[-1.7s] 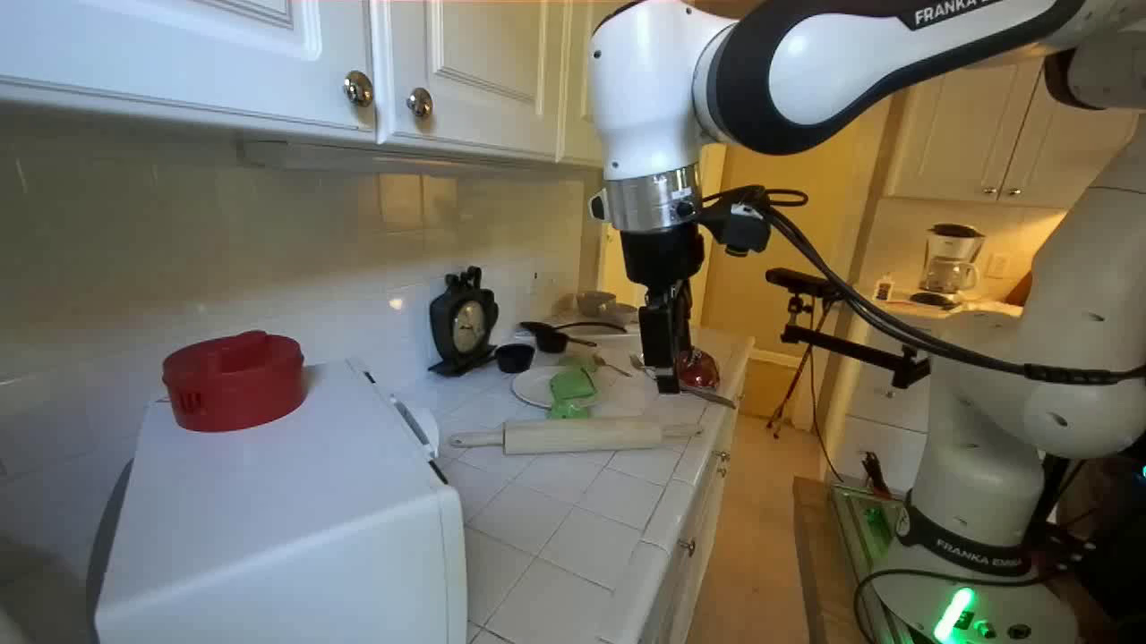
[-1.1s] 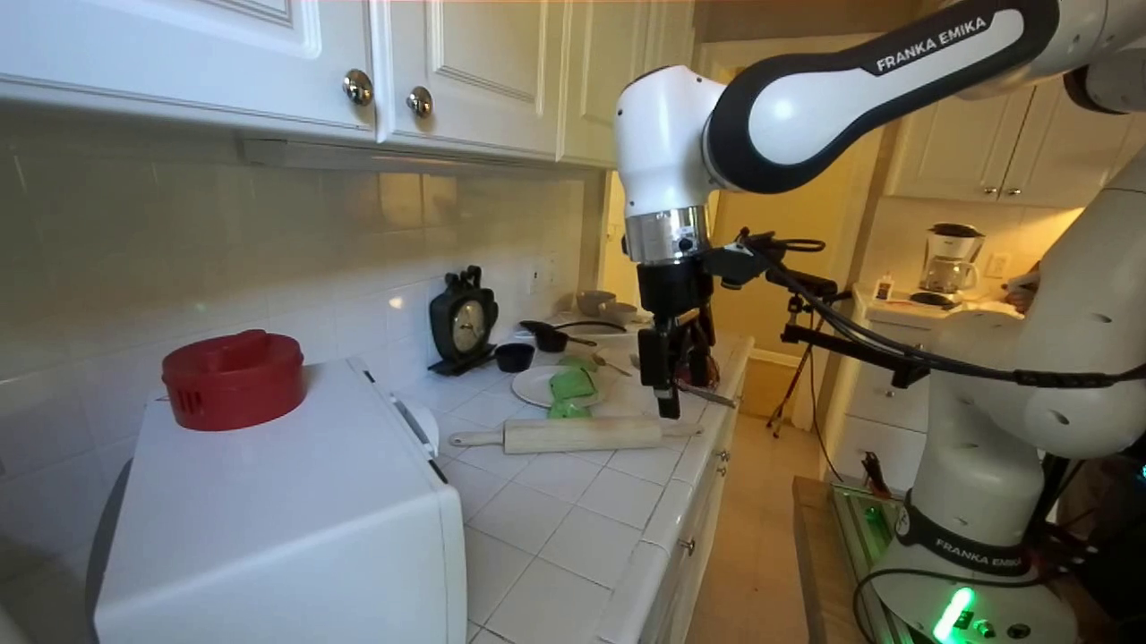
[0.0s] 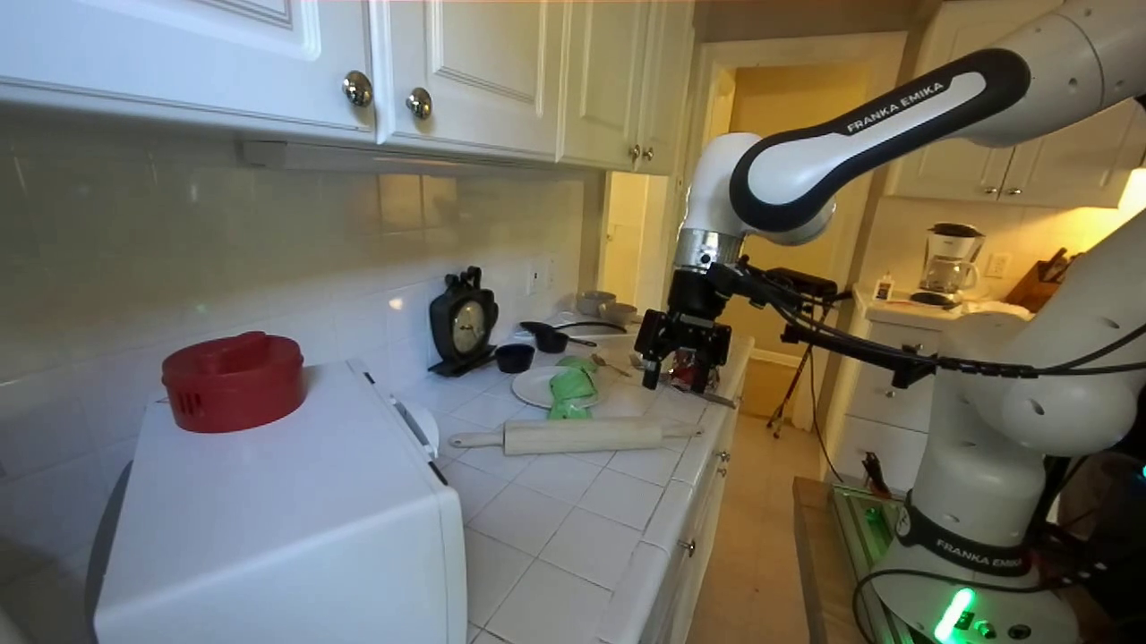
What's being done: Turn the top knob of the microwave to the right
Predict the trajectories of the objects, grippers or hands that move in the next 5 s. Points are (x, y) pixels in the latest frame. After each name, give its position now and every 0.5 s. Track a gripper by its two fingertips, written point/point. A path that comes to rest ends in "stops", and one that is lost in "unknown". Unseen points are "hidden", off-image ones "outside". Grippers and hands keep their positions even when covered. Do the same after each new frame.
gripper: (694, 391)/(650, 387) (692, 378)/(645, 364) (642, 348)/(600, 320) (561, 368)/(519, 334) (528, 432)/(484, 396) (528, 431)/(483, 396) (515, 407)/(476, 369) (482, 401)/(451, 355) (479, 427)/(449, 382) (472, 412)/(444, 367) (466, 409)/(439, 364)

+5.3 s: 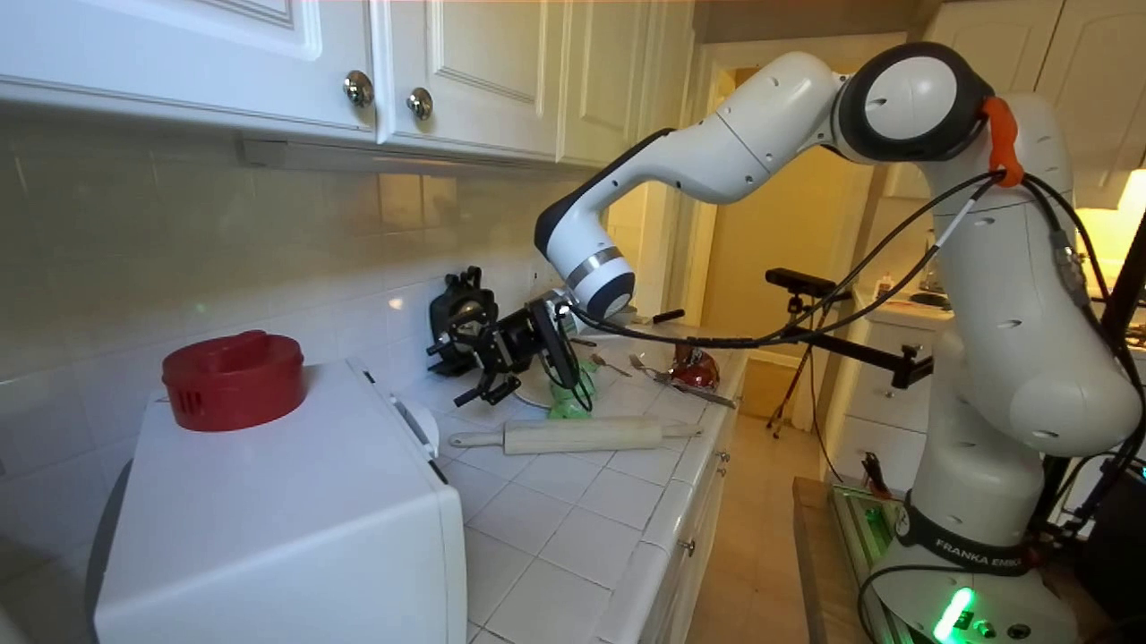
round red plastic container: (235, 379) (235, 379) (235, 379) (235, 379) (235, 379) (231, 381) (225, 382) (220, 384) (216, 385) stops
gripper: (456, 404)/(430, 358) (417, 394)/(392, 344) (403, 414)/(379, 362) (399, 417)/(378, 372) (379, 405)/(368, 380) (372, 410)/(360, 382) (366, 411)/(358, 393) (366, 414)/(356, 393) (361, 408)/(358, 401) stops

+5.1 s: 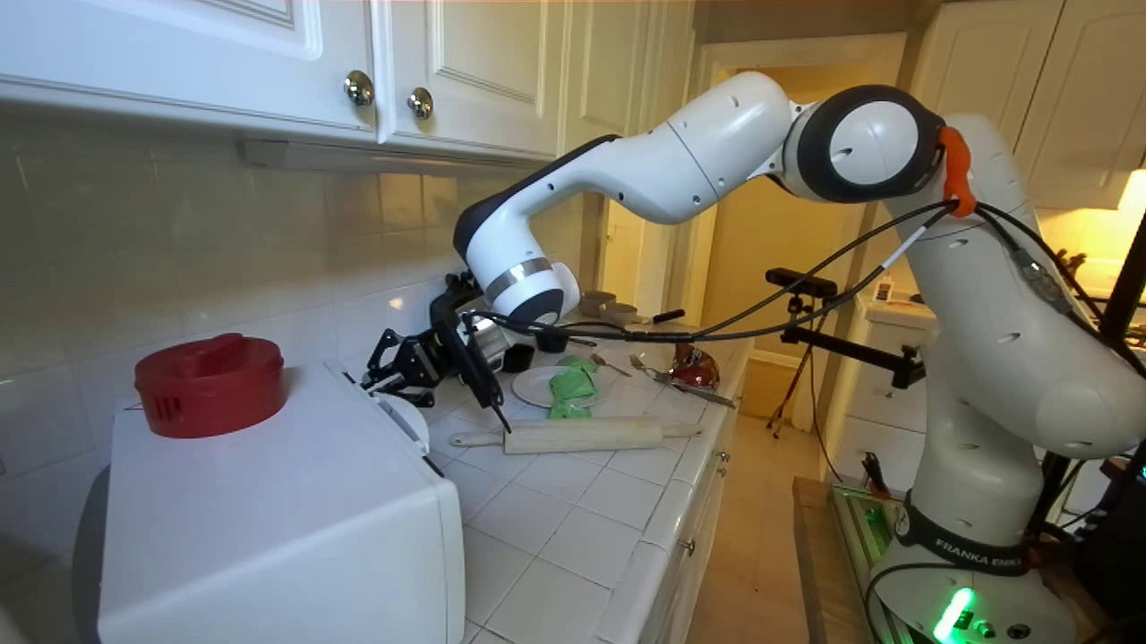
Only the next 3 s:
white microwave: (276, 521) (276, 521) (280, 523) (287, 525) (295, 526) stops
round red plastic container: (209, 385) (211, 385) (219, 387) (236, 388) (255, 388) (264, 386) (265, 386)
gripper: (357, 404)/(352, 398) (357, 405)/(352, 398) (366, 408)/(362, 401) (387, 414)/(383, 406) (407, 413)/(403, 406) (415, 411)/(403, 385) (418, 417)/(395, 365)

